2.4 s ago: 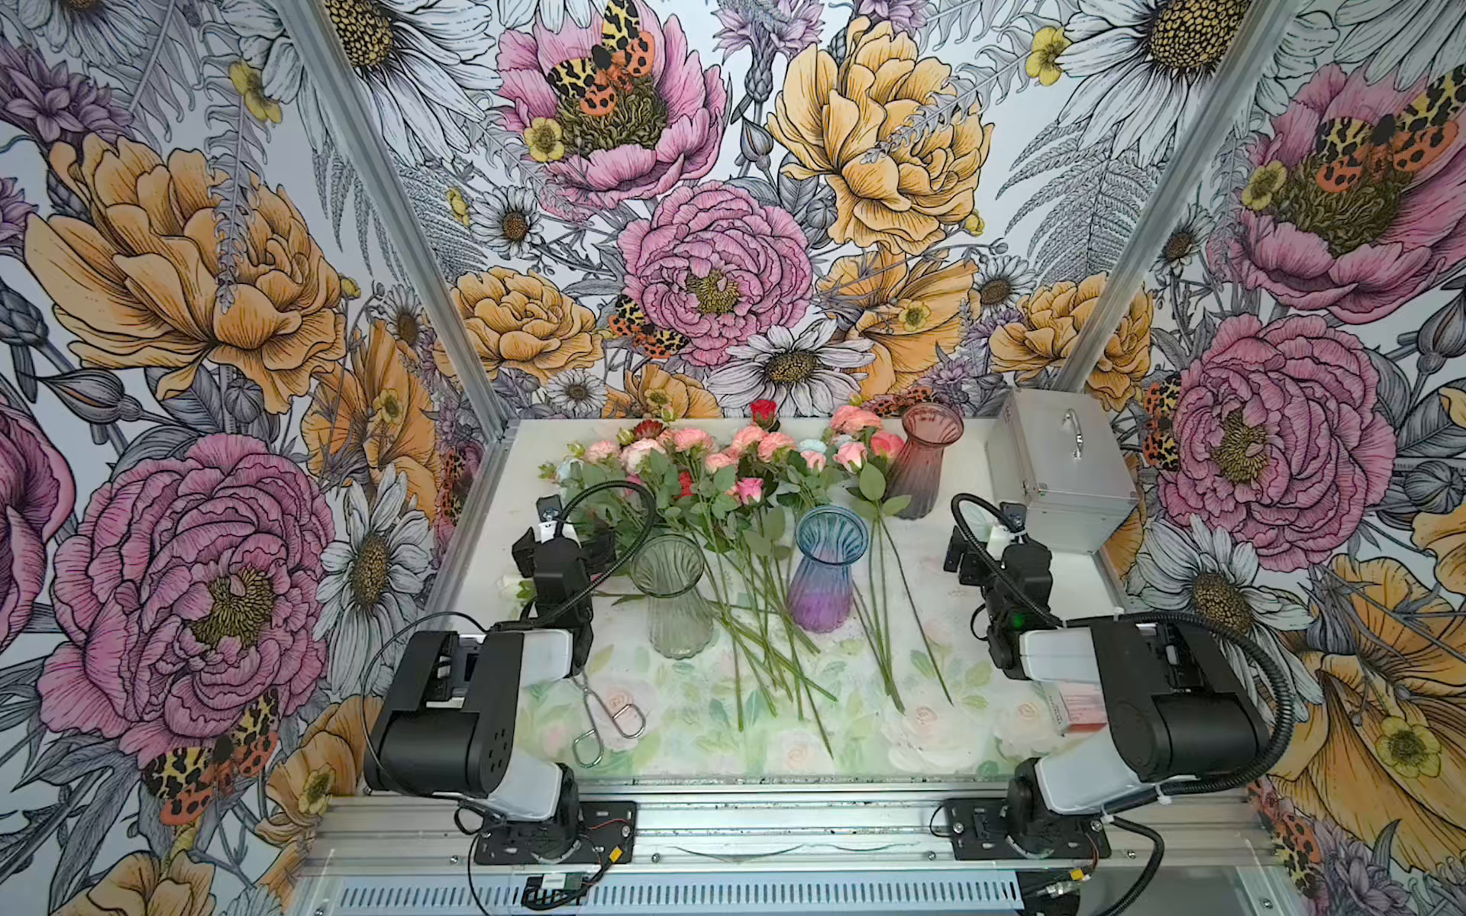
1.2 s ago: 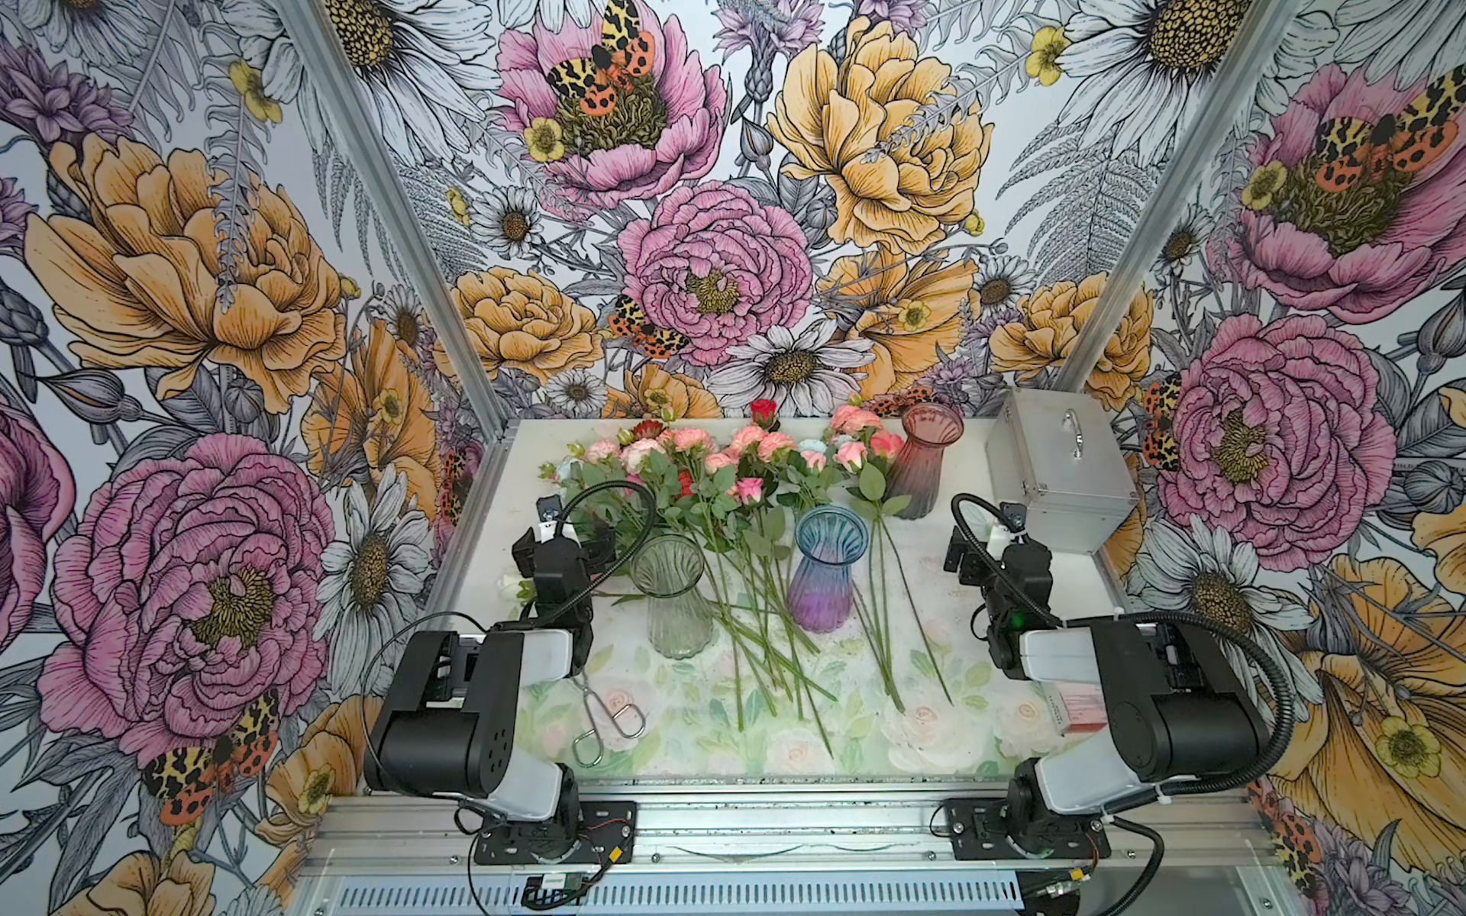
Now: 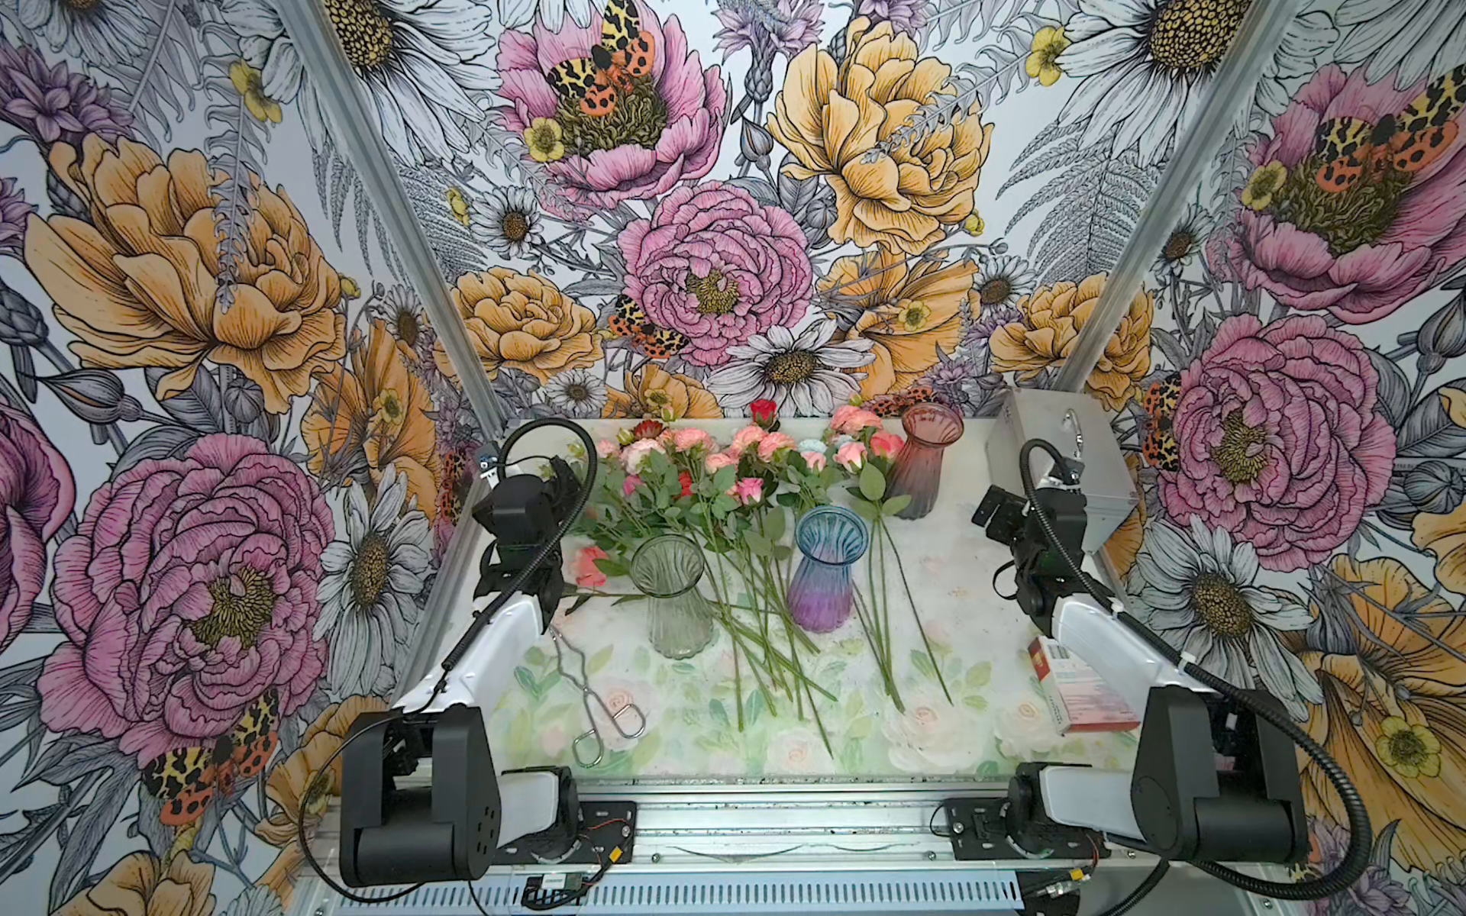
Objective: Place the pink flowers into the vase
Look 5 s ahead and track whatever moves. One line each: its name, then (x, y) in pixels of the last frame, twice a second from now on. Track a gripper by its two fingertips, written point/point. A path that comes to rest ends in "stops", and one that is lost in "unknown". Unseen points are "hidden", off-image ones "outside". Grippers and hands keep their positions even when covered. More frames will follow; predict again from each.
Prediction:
light pink rose: (902, 554) (902, 554) (902, 554) (903, 554) (905, 554) (898, 537) (900, 458) (884, 385) (845, 369) (822, 360) (817, 357)
robot's left gripper: (502, 490)/(558, 462) (609, 405)/(668, 400) (751, 455)/(807, 483) (745, 446)/(803, 473) (730, 442)/(789, 464) (718, 438)/(778, 453) (729, 392)/(788, 407) (787, 369)/(832, 379) (815, 364)/(850, 374) (824, 369)/(850, 375) (829, 358)/(842, 361)
robot's right gripper: (993, 489)/(1051, 512) (924, 507)/(976, 519) (896, 557)/(932, 562) (894, 564)/(915, 567) (895, 564)/(902, 564) (897, 546)/(899, 546) (903, 476)/(905, 476) (885, 412)/(887, 411) (850, 401)/(852, 400) (825, 397)/(827, 396) (820, 397)/(822, 396)

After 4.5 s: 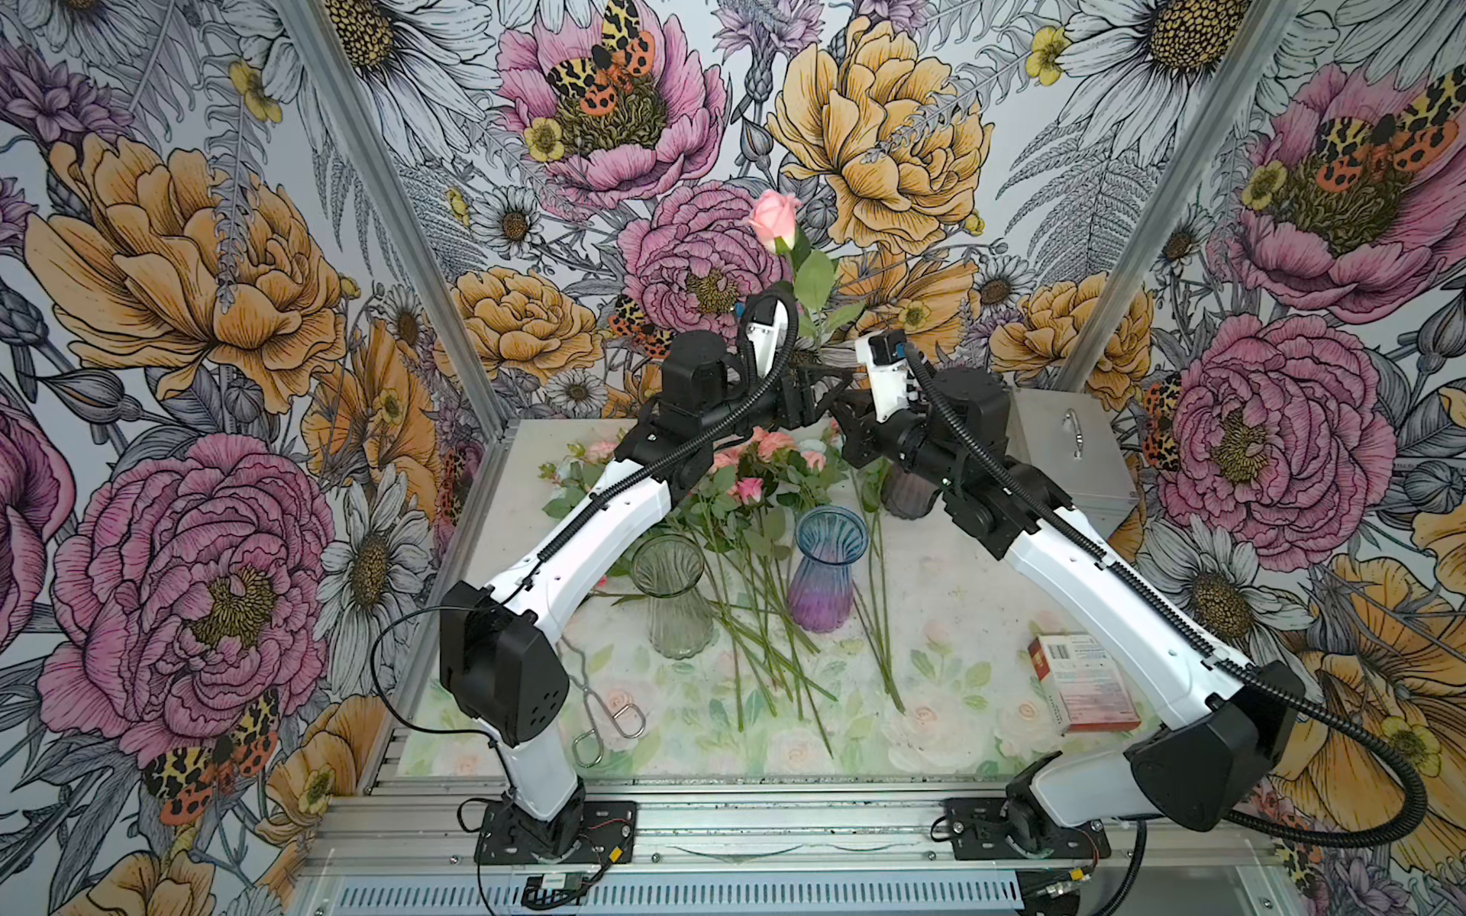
light pink rose: (822, 360) (817, 357) (811, 356) (775, 329) (702, 271) (622, 264) (630, 358) (637, 397) (644, 447) (643, 487) (646, 501)
robot's left gripper: (824, 369)/(850, 375) (829, 358)/(842, 361) (828, 357)/(829, 358) (808, 340)/(809, 341) (733, 262)/(735, 262) (657, 287)/(660, 288) (649, 387)/(651, 387) (642, 405)/(645, 406) (656, 456)/(659, 456) (652, 497)/(655, 496) (656, 500)/(659, 500)
robot's right gripper: (825, 397)/(827, 396) (820, 397)/(822, 396) (817, 395)/(819, 393) (802, 403)/(849, 384) (846, 409)/(904, 392) (849, 426)/(905, 415) (844, 437)/(898, 428) (840, 443)/(894, 434) (840, 455)/(893, 446) stops

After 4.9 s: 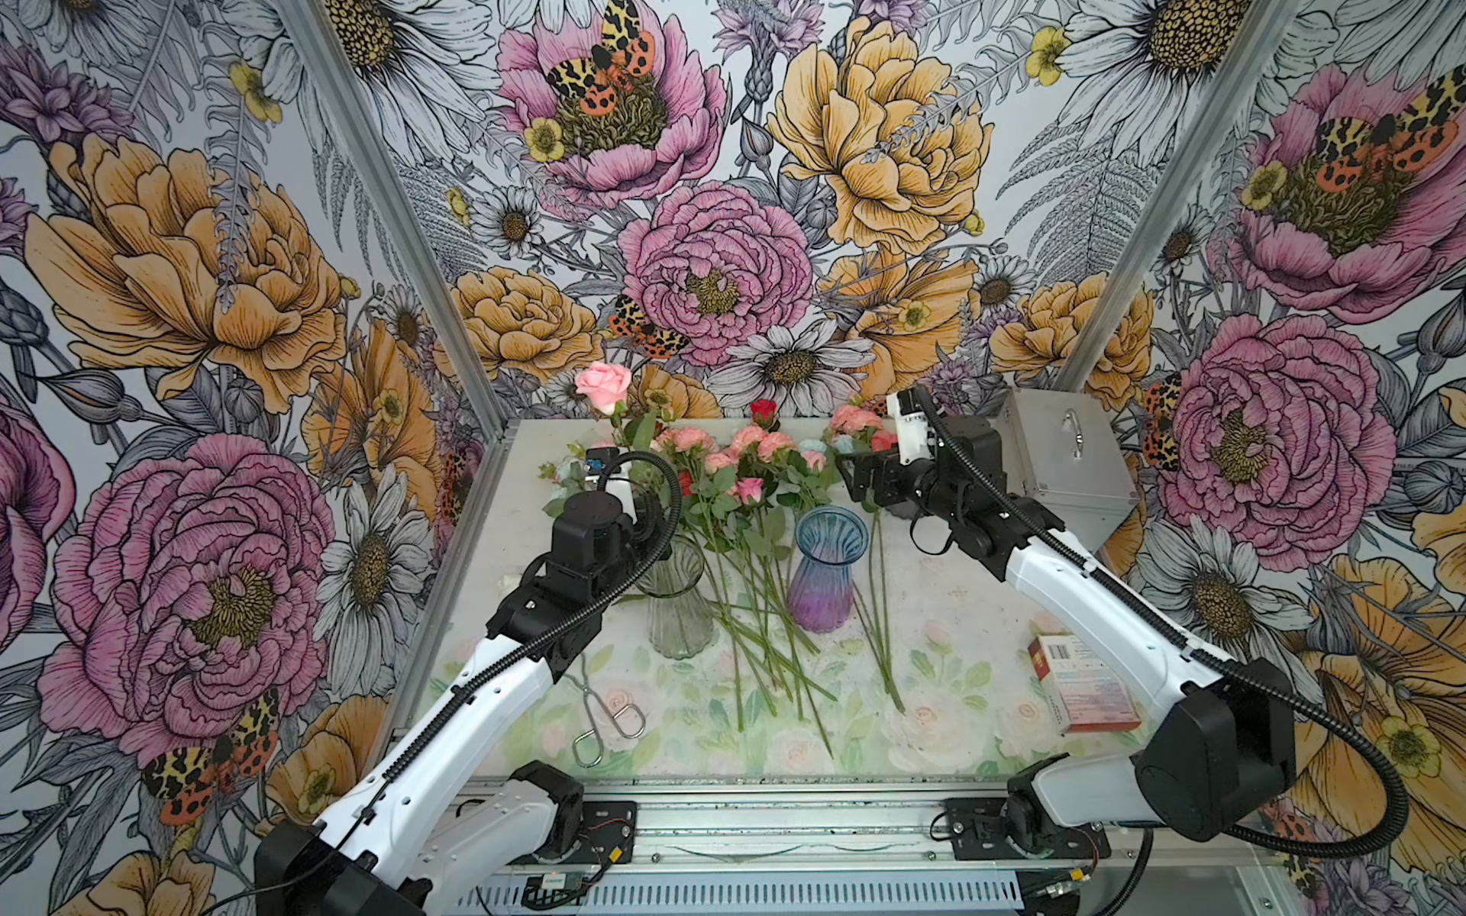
coral pink rose: (877, 556) (877, 556) (877, 556) (877, 556) (877, 556) (877, 556) (877, 556) (877, 556) (875, 555) (875, 529) (879, 467)
robot's left gripper: (655, 499)/(657, 499) (659, 503)/(675, 502) (651, 509)/(684, 508) (643, 501)/(708, 507) (712, 458)/(779, 492) (815, 464)/(871, 510) (792, 430)/(848, 470) (795, 433)/(850, 474) (794, 437)/(849, 477) (778, 437)/(833, 476) (773, 435)/(829, 471)
robot's right gripper: (837, 459)/(890, 448) (839, 460)/(891, 449) (838, 465)/(890, 454) (847, 469)/(900, 462) (884, 489)/(935, 493) (875, 550)/(909, 555) (859, 530)/(883, 535) (855, 534)/(876, 538) (857, 540)/(873, 543) (864, 538)/(865, 538) (878, 472)/(880, 472)

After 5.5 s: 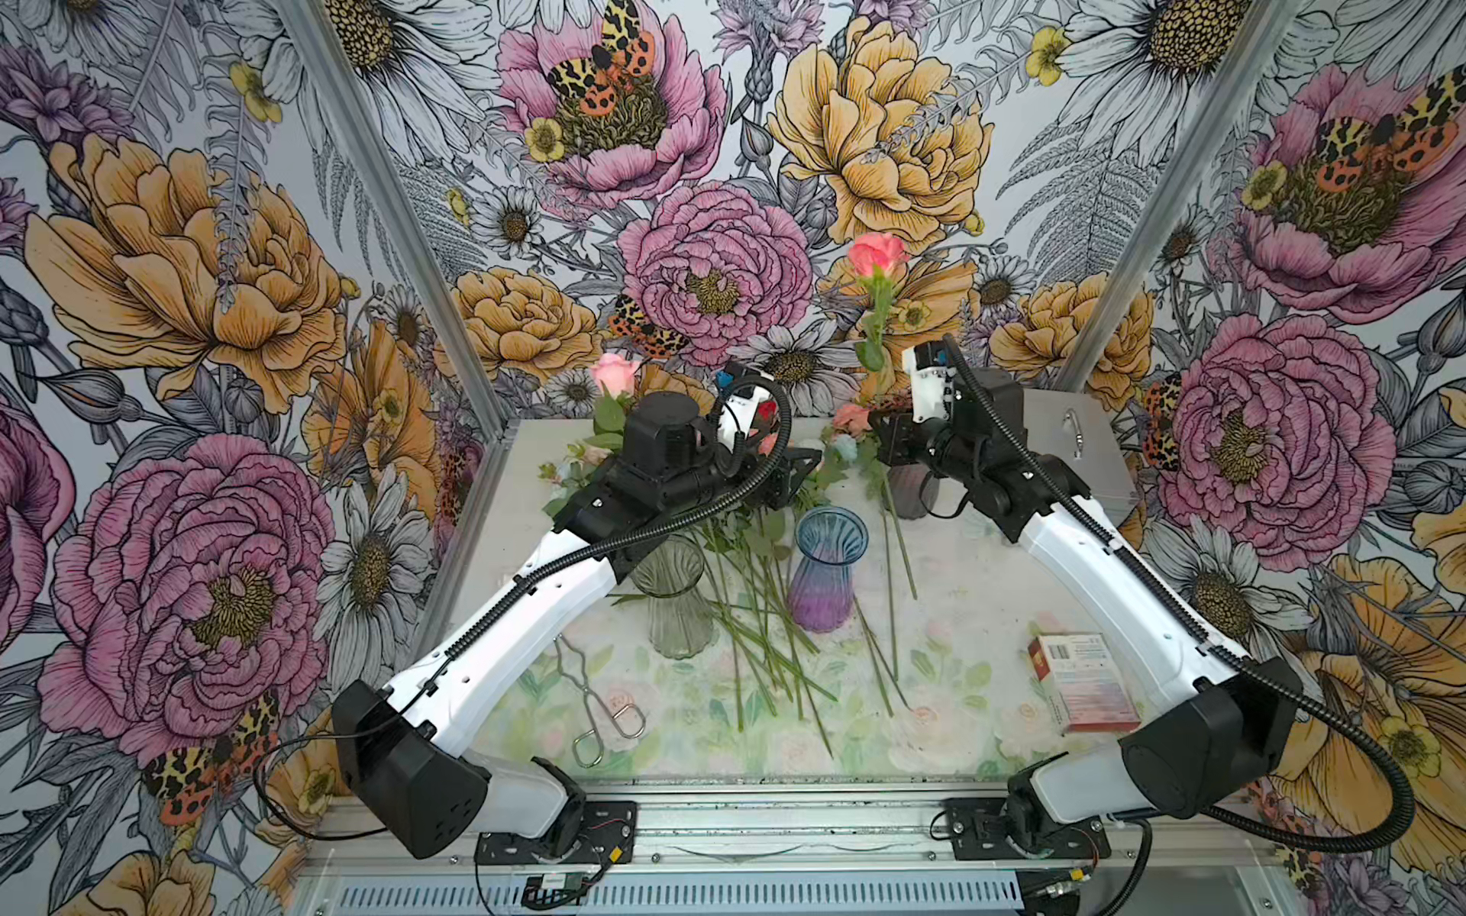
coral pink rose: (884, 405) (834, 405) (804, 410) (794, 403) (791, 401) (783, 391) (736, 340) (711, 313) (666, 300) (626, 332) (603, 378)
robot's left gripper: (769, 428)/(818, 455) (756, 381)/(793, 396) (774, 384)/(806, 397) (789, 385)/(804, 390) (795, 384)/(796, 385) (793, 381)/(795, 382) (746, 325)/(749, 325) (726, 321)/(729, 322) (710, 300)/(713, 300) (623, 321)/(626, 322) (621, 382)/(624, 383)
robot's right gripper: (870, 417)/(872, 417) (824, 428)/(825, 427) (793, 438)/(795, 436) (784, 431)/(786, 430) (780, 430)/(781, 429) (769, 432)/(800, 414) (779, 434)/(833, 405) (809, 439)/(864, 416) (809, 470)/(862, 450) (809, 485)/(861, 467) (818, 479)/(870, 463)

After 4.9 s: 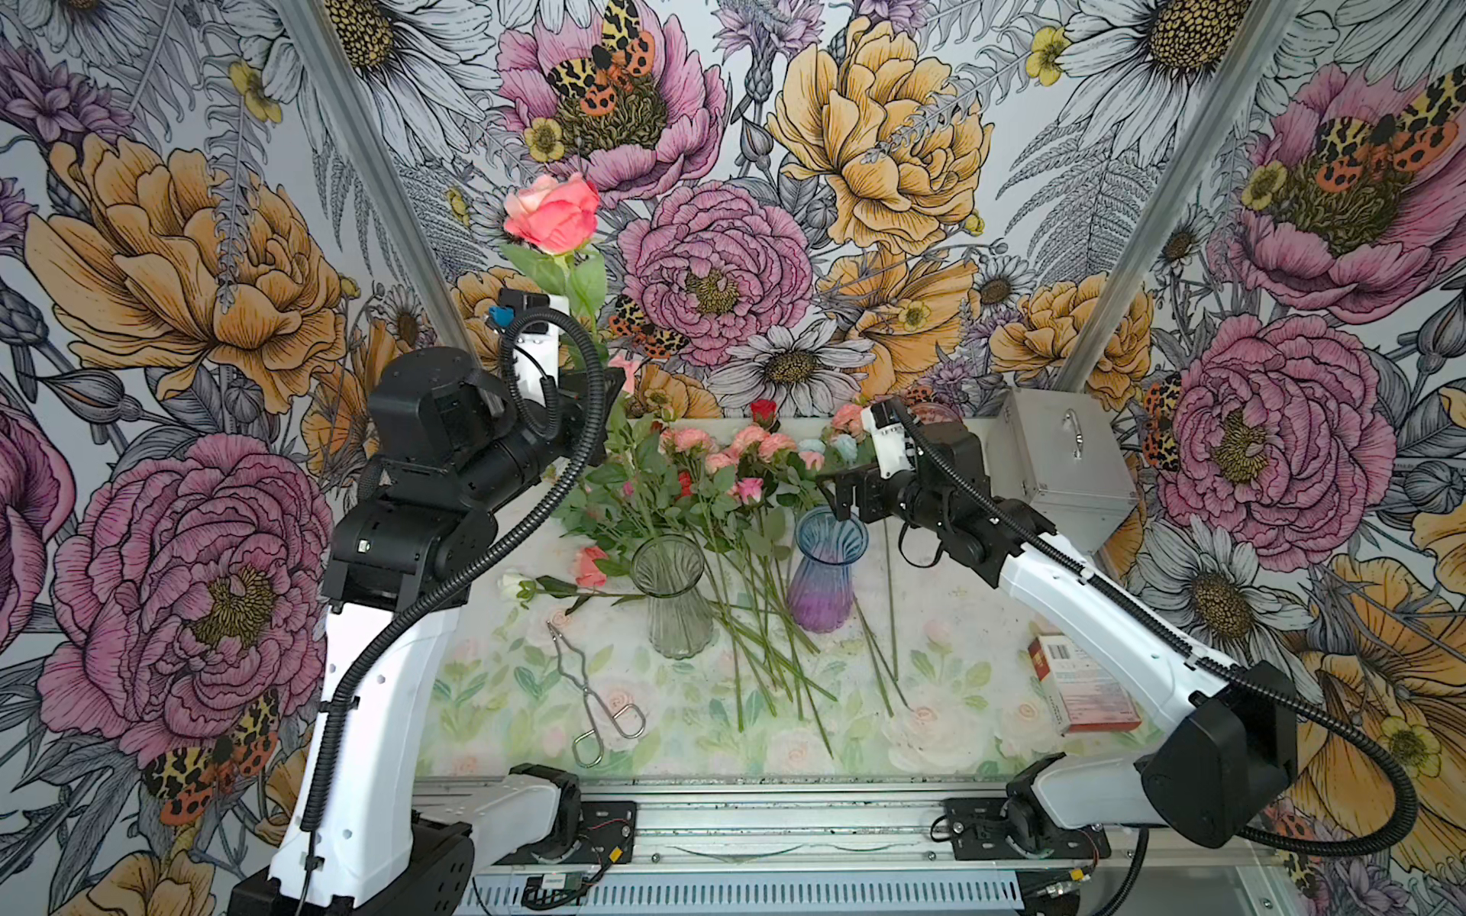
coral pink rose: (598, 366) (625, 423) (638, 462) (645, 479) (651, 487) stops
robot's left gripper: (618, 373)/(621, 373) (646, 438)/(649, 439) (650, 469)/(653, 470) (656, 474)/(659, 474) (669, 477)/(673, 478) (672, 492)/(682, 493) (670, 493)/(691, 495) (657, 492)/(700, 496) (653, 500)/(715, 511) (647, 490)/(711, 513) (735, 457)/(793, 497)
robot's right gripper: (818, 480)/(870, 464) (816, 482)/(867, 466) (815, 483)/(865, 467) (818, 480)/(869, 464) (817, 482)/(868, 466) (817, 482)/(868, 466) (817, 481)/(868, 466) (821, 479)/(872, 464) (832, 472)/(883, 461) (860, 466)/(912, 465) (885, 518)/(937, 524)

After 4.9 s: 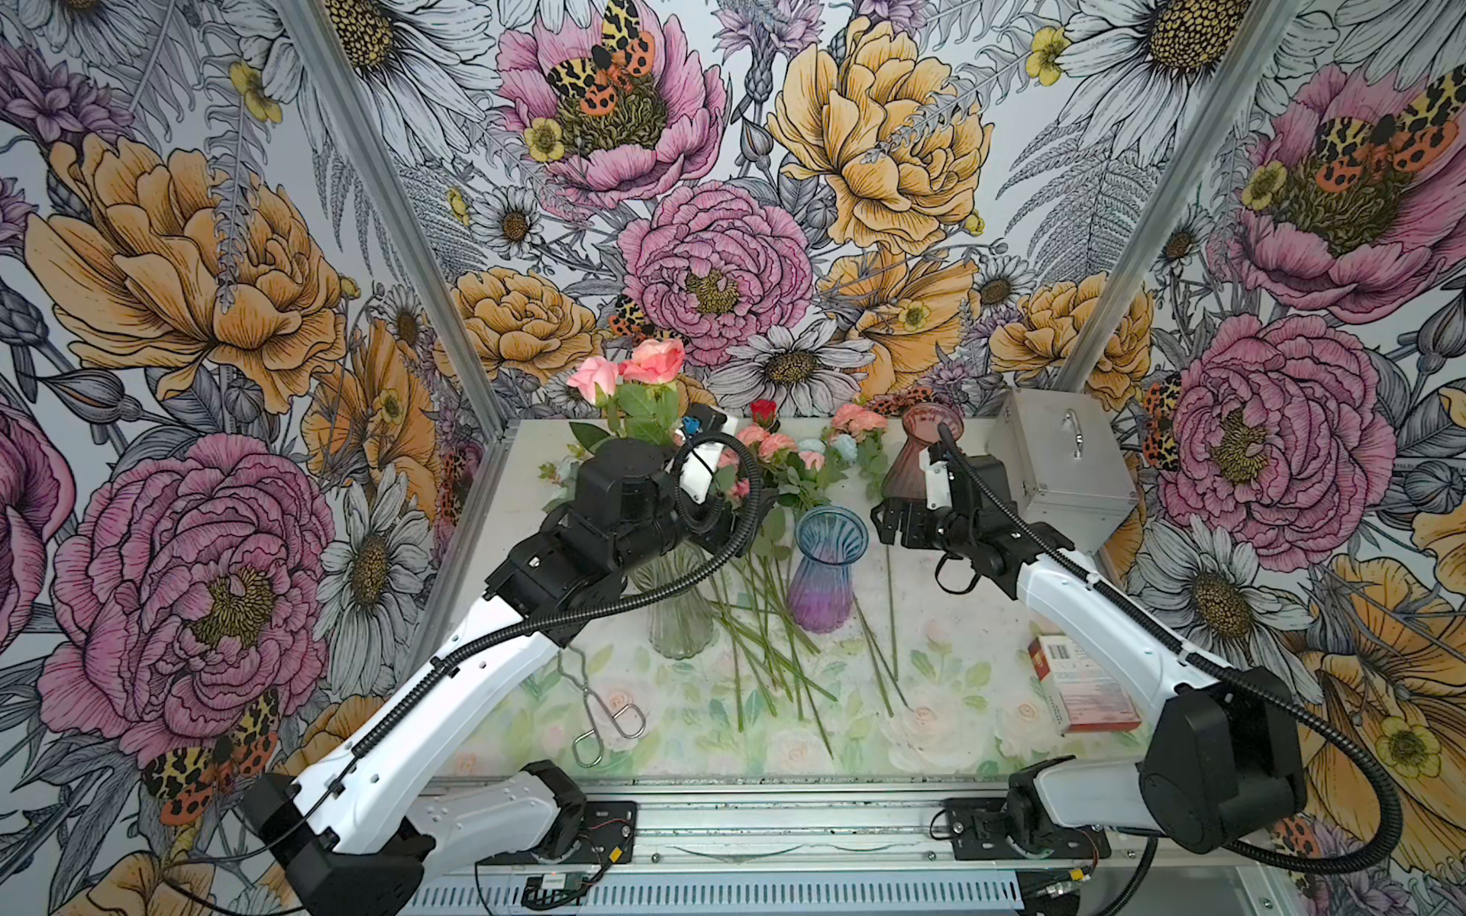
peach-pink flower spray with two blooms: (875, 524) (875, 524) (875, 524) (875, 524) (873, 523) (875, 514) (877, 483) (852, 435) (825, 386) (813, 367) (806, 357)
robot's left gripper: (713, 457)/(774, 494) (765, 450)/(821, 492) (774, 447)/(832, 486) (762, 436)/(823, 470) (751, 433)/(813, 463) (739, 433)/(802, 458) (741, 433)/(803, 458) (770, 400)/(829, 422) (814, 384)/(863, 400) (833, 374)/(862, 379) (846, 371)/(856, 372)
robot's right gripper: (874, 513)/(927, 516) (891, 535)/(932, 544) (880, 559)/(907, 568) (874, 560)/(889, 564) (879, 561)/(880, 562) (880, 537)/(882, 537) (889, 511)/(891, 511) (897, 440)/(899, 439) (863, 444)/(865, 443) (852, 433)/(855, 433) (847, 431)/(850, 430)

